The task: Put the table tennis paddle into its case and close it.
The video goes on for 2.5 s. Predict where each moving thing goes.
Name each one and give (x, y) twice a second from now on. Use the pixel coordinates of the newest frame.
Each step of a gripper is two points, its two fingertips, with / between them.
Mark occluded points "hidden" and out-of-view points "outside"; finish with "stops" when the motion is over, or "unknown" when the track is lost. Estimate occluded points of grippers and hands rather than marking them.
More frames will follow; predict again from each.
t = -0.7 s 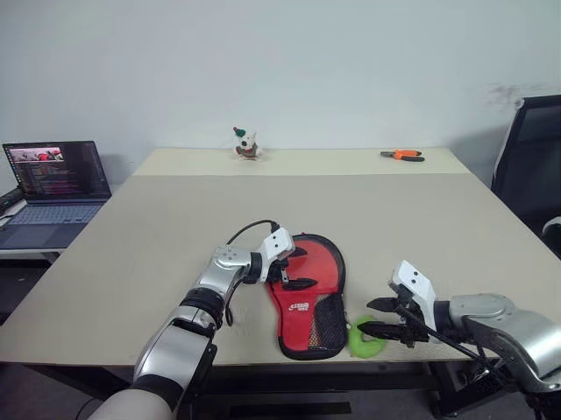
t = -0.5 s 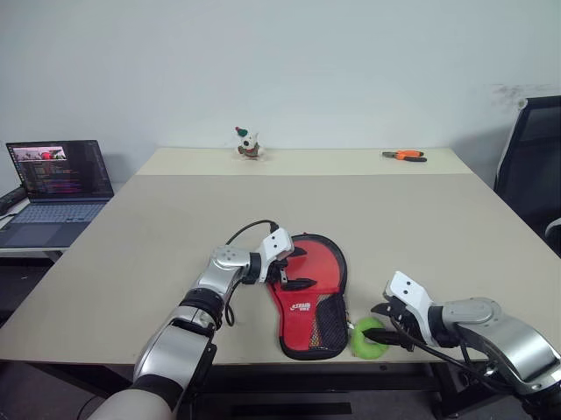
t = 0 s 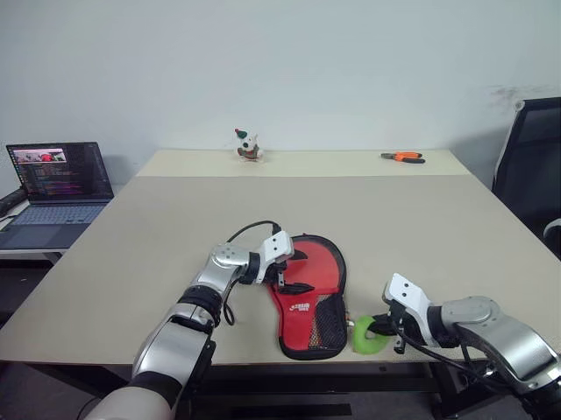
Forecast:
green plush zipper charm: (371, 335) (377, 347) (374, 379) (356, 411) (348, 398) (339, 386)
left gripper: (315, 288)/(308, 257) (318, 290)/(313, 258) (323, 291)/(318, 259) (325, 291)/(320, 259) (310, 287)/(301, 257) (296, 283)/(282, 255)
right gripper: (367, 328)/(371, 318) (373, 343)/(377, 331) (369, 378)/(373, 364) (354, 401)/(360, 387) (355, 334)/(362, 321) (355, 267)/(363, 254)

